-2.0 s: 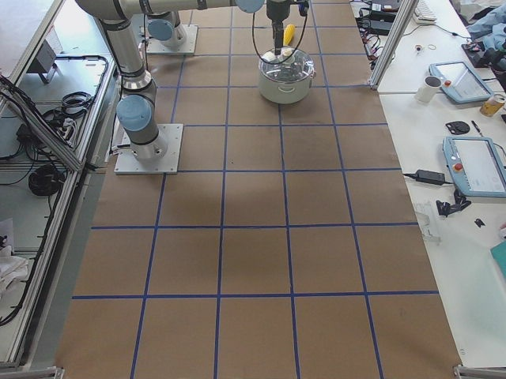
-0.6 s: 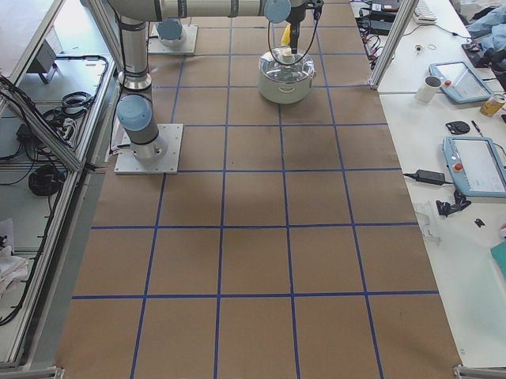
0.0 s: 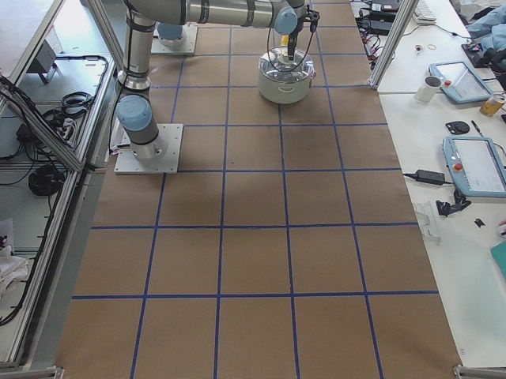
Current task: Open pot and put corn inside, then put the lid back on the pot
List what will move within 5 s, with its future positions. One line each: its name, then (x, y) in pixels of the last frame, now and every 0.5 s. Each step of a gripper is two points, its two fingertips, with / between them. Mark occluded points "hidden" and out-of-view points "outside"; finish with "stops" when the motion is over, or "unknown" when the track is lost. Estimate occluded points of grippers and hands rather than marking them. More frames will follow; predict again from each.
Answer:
glass pot lid: (286, 65) (286, 65) (286, 65) (287, 66) (288, 70) (288, 73) (292, 128) (293, 142) (293, 149) (292, 153) (291, 153)
yellow corn cob: (288, 35) (288, 35) (288, 35) (288, 35) (288, 35) (289, 35) (295, 18) (298, 22) (299, 29) (298, 39) (294, 51)
robot's left gripper: outside (287, 8)/(303, 12) (284, 21)/(299, 26) (283, 27)/(298, 31) (284, 32)/(298, 35) (289, 31)/(296, 33) (293, 17)/(301, 18) (299, 4)/(305, 3) (300, 20)/(307, 18) (298, 41)/(305, 40) (296, 54)/(303, 53)
robot's right gripper: (294, 47)/(291, 61) (292, 51)/(289, 63) (291, 54)/(289, 62) (290, 51)/(289, 58) (291, 46)/(290, 55) (295, 72)/(296, 81) (296, 115)/(299, 125) (298, 139)/(301, 149) stops

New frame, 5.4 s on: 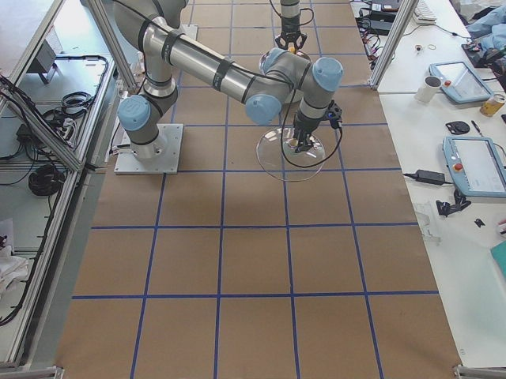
glass pot lid: (290, 154) (291, 152) (296, 146) (298, 124) (297, 102) (295, 81) (293, 62) (291, 62) (289, 61) stops
yellow corn cob: (290, 61) hidden hidden (285, 70) stops
robot's left gripper: (289, 58)/(296, 58) (283, 64)/(289, 64) (277, 62)/(295, 62) (274, 48)/(293, 49) (279, 18)/(297, 21) outside outside outside outside outside outside
robot's right gripper: (295, 141)/(298, 152) (296, 140)/(299, 151) (300, 134)/(302, 144) (303, 111)/(305, 121) (301, 80)/(302, 89) (302, 60)/(302, 69) (298, 52)/(297, 60) (295, 51)/(293, 58) (293, 49)/(291, 57) stops

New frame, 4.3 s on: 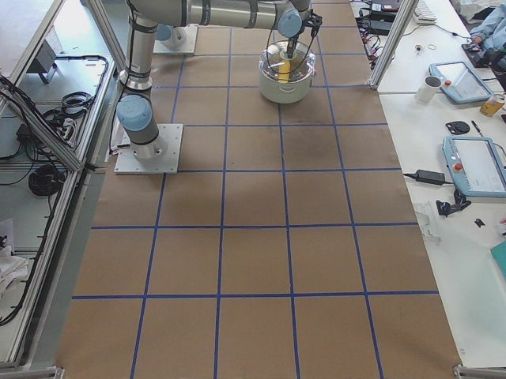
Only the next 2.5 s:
robot's right gripper: (293, 51)/(290, 58) (292, 52)/(289, 59) (293, 51)/(289, 62) (296, 46)/(293, 60) (288, 40)/(289, 55) (276, 39)/(283, 54)

